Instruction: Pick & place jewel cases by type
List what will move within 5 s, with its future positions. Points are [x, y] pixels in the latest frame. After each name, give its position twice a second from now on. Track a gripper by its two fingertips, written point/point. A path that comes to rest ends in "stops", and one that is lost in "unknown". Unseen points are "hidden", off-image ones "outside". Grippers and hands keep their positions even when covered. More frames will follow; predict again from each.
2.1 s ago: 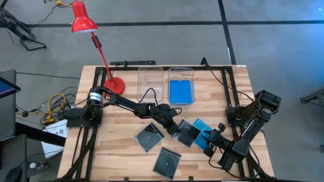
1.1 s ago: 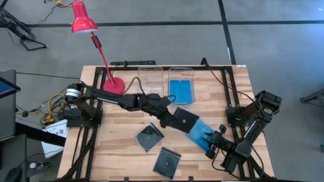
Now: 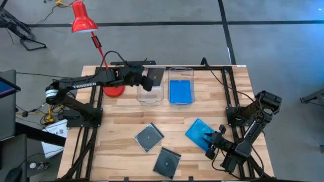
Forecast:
black CD jewel case: [154, 77] [150, 80] [152, 85] [152, 86] [151, 85] [151, 87] [151, 90] [150, 91] [152, 91] stops
robot's left gripper: [150, 78]/[150, 79] [147, 81]/[148, 81] [149, 86]/[150, 86] [149, 86]/[150, 86] [147, 85]/[148, 86] [148, 87]/[149, 87] [147, 86]/[149, 87] [146, 86]/[151, 87] stops

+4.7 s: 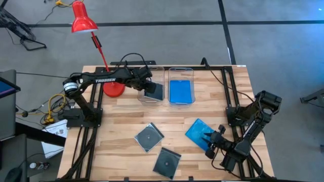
blue Blu-ray case: [202, 134] [202, 134] [202, 134] [202, 134] [202, 134] [202, 134] [202, 135] [200, 138] [196, 143] stops
robot's left gripper: [145, 88]/[149, 90] [144, 88]/[148, 89] [144, 88]/[148, 89] [149, 78]/[154, 81] [150, 105]/[150, 111] [147, 115]/[148, 121] [144, 120]/[146, 126] [142, 126]/[144, 132] [142, 125]/[144, 132] [143, 131]/[144, 137] [146, 134]/[147, 138]
robot's right gripper: [202, 138]/[204, 134] [202, 138]/[204, 134] [202, 138]/[204, 134] [202, 138]/[203, 134] [200, 138]/[202, 135] [204, 130]/[207, 128] [209, 124]/[211, 122] [203, 129]/[205, 126] [195, 133]/[196, 130] [190, 150]/[190, 146] [182, 165]/[182, 160]

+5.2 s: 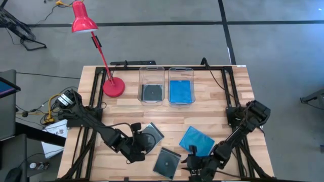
robot's left gripper: [149, 138]/[150, 142] [149, 140]/[149, 146] [148, 142]/[149, 147] [134, 128]/[135, 132] [134, 126]/[135, 130] [133, 128]/[135, 132] [133, 132]/[134, 137] [137, 140]/[137, 144] [138, 140]/[138, 145] [137, 140]/[138, 144] [135, 140]/[135, 144]
robot's right gripper: [182, 168]/[181, 164] [180, 165]/[180, 161] [177, 155]/[178, 152] [173, 149]/[173, 146] [168, 145]/[168, 142] [163, 142]/[164, 139] [165, 143]/[165, 139] [164, 139]/[165, 136] [161, 131]/[162, 128] [158, 125]/[159, 122] [159, 129]/[160, 126]

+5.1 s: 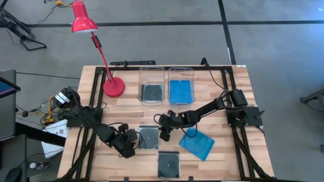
robot's left gripper: [135, 140]/[136, 145] [132, 140]/[133, 144] [132, 139]/[133, 144] [132, 139]/[133, 143] [134, 136]/[135, 140] [135, 137]/[136, 142] [141, 140]/[141, 144] [146, 129]/[146, 134] [149, 119]/[150, 124] [149, 121]/[149, 125] [146, 122]/[146, 126]
robot's right gripper: [158, 128]/[159, 125] [161, 130]/[162, 126] [162, 129]/[163, 126] [163, 135]/[163, 132] [165, 138]/[165, 134] [164, 131]/[164, 127] [160, 131]/[160, 127] [159, 136]/[159, 133] [159, 148]/[157, 144] [163, 140]/[162, 136] [158, 133]/[157, 129]

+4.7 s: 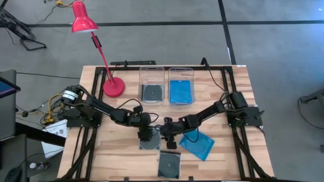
dark CD jewel case: [169, 164] [169, 164] [169, 164] [169, 164] [169, 164] [169, 164] [169, 164] [167, 162] [164, 157] [162, 150] [164, 147]
robot's left gripper: [148, 121]/[149, 125] [144, 123]/[145, 127] [141, 123]/[142, 127] [140, 123]/[141, 127] [139, 123]/[141, 127] [139, 123]/[141, 127] [140, 123]/[141, 127] [140, 124]/[141, 128] [132, 125]/[133, 129] [129, 128]/[130, 132] [131, 130]/[131, 134]
robot's right gripper: [161, 138]/[161, 135] [156, 129]/[156, 126] [158, 139]/[157, 135] [159, 149]/[157, 146] [160, 152]/[159, 149] [161, 155]/[159, 151] [162, 152]/[160, 149] [161, 148]/[160, 144] [158, 140]/[158, 137] [157, 134]/[157, 130] [160, 134]/[160, 131]

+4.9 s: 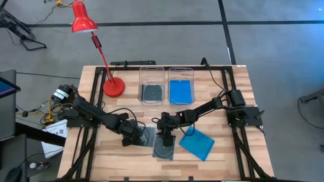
dark CD jewel case: [164, 147] [166, 148] [168, 150] [171, 150] [174, 146] stops
blue Blu-ray case: [196, 143] [198, 144] [200, 144] [202, 145] stops
robot's left gripper: [131, 130]/[131, 135] [132, 131]/[133, 135] [133, 131]/[134, 135] [133, 131]/[134, 135] [133, 126]/[134, 130] [133, 127]/[134, 131] [132, 131]/[133, 134] [130, 132]/[132, 134] [133, 134]/[137, 136] [135, 133]/[138, 135] [137, 132]/[141, 133]
robot's right gripper: [159, 133]/[159, 130] [164, 144]/[163, 140] [166, 150]/[165, 147] [175, 151]/[174, 148] [172, 143]/[172, 139] [163, 136]/[163, 133] [162, 138]/[162, 135] [160, 138]/[160, 134] [160, 138]/[160, 135] [158, 138]/[158, 134] [158, 136]/[158, 133]

